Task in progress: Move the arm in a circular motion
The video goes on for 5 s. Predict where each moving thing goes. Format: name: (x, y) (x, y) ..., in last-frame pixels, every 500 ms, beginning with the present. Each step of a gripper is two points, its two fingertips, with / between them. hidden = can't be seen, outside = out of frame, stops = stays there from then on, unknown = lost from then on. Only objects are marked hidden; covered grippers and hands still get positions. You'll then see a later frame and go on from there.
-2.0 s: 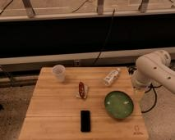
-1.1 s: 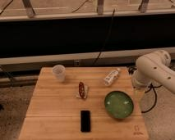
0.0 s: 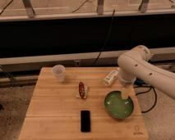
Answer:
robot's right gripper: (124, 98)/(119, 79) (119, 98)/(112, 78) (118, 97)/(110, 78) (118, 97)/(111, 77) (118, 97)/(110, 77) (119, 97)/(110, 77) (119, 97)/(111, 76) (118, 96)/(109, 75) (119, 96)/(110, 75) (120, 95)/(109, 74) (119, 94)/(107, 74)

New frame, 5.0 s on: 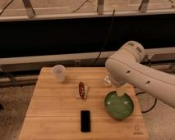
robot's right gripper: (119, 94)/(107, 74) (119, 94)/(107, 73) (120, 94)/(107, 73) (119, 93)/(106, 73) (120, 93)/(106, 73) (121, 92)/(106, 73) (121, 90)/(104, 72) (121, 87)/(104, 71) (124, 89)/(107, 73) (127, 90)/(109, 74) (128, 92)/(109, 77)

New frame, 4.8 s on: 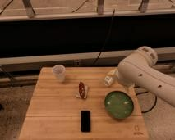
robot's right gripper: (127, 92)/(109, 76) (127, 95)/(107, 80) (127, 97)/(106, 84) (131, 96)/(109, 83) (128, 94)/(106, 83) (128, 97)/(105, 86) (132, 97)/(107, 87) (132, 94)/(108, 84) (128, 92)/(104, 84) (130, 94)/(105, 86) (131, 94)/(106, 88)

